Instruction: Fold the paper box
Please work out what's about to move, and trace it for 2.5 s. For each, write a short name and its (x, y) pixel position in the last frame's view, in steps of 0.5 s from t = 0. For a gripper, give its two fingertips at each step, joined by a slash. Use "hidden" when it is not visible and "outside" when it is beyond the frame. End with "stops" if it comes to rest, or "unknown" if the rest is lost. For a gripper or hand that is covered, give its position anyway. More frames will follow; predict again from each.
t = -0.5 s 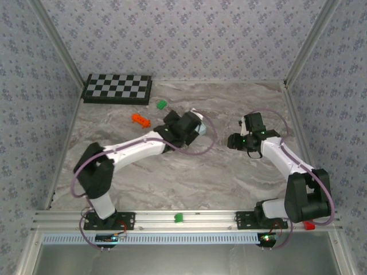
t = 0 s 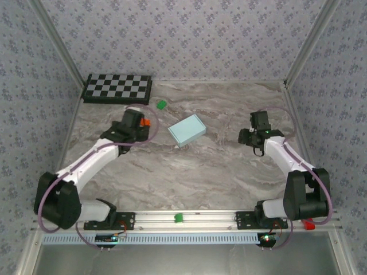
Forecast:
robot's left gripper: (120, 126)/(142, 129) (92, 145)/(113, 140) (100, 139)/(120, 137) (103, 132)/(122, 131) (105, 136)/(124, 134) (104, 132)/(123, 130)
robot's right gripper: (243, 137)/(254, 140) (255, 132)/(266, 135) (251, 127)/(263, 129) (248, 128)/(260, 128) (244, 132)/(262, 132) (245, 130)/(264, 131)

